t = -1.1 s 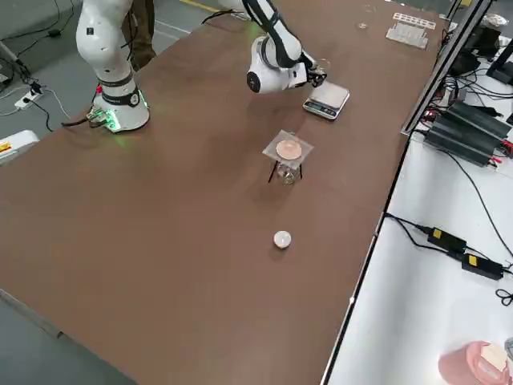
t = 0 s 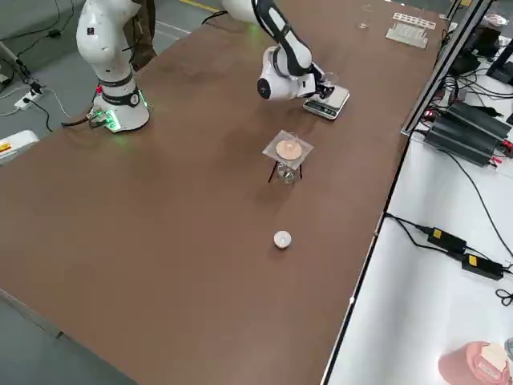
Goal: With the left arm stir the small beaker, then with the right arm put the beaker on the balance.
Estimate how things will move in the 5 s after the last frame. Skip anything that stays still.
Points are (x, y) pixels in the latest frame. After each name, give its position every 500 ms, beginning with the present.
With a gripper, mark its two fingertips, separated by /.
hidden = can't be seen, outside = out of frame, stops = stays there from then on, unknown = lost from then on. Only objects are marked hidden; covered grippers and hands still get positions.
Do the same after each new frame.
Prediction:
robot's right gripper: (331, 88)/(323, 81) (333, 92)/(325, 84) (333, 94)/(323, 84) (333, 96)/(320, 83) (330, 95)/(318, 81) (333, 86)/(321, 73) (328, 86)/(317, 74) (333, 79)/(319, 71) (335, 78)/(321, 71) (336, 77)/(322, 68) (338, 69)/(329, 52)

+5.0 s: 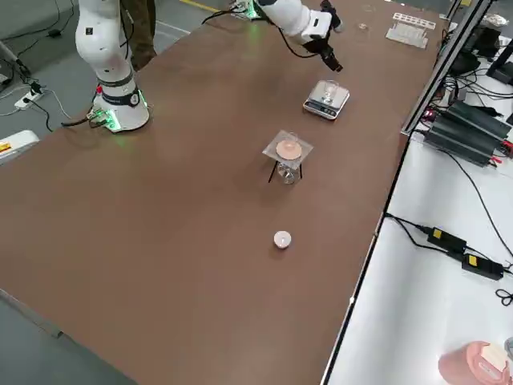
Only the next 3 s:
robot's right gripper: (338, 69)/(329, 52) (334, 62)/(334, 40) (328, 60)/(332, 36) (317, 58)/(325, 34) (307, 59)/(319, 37) (284, 44)/(302, 27) (261, 42)/(282, 25)

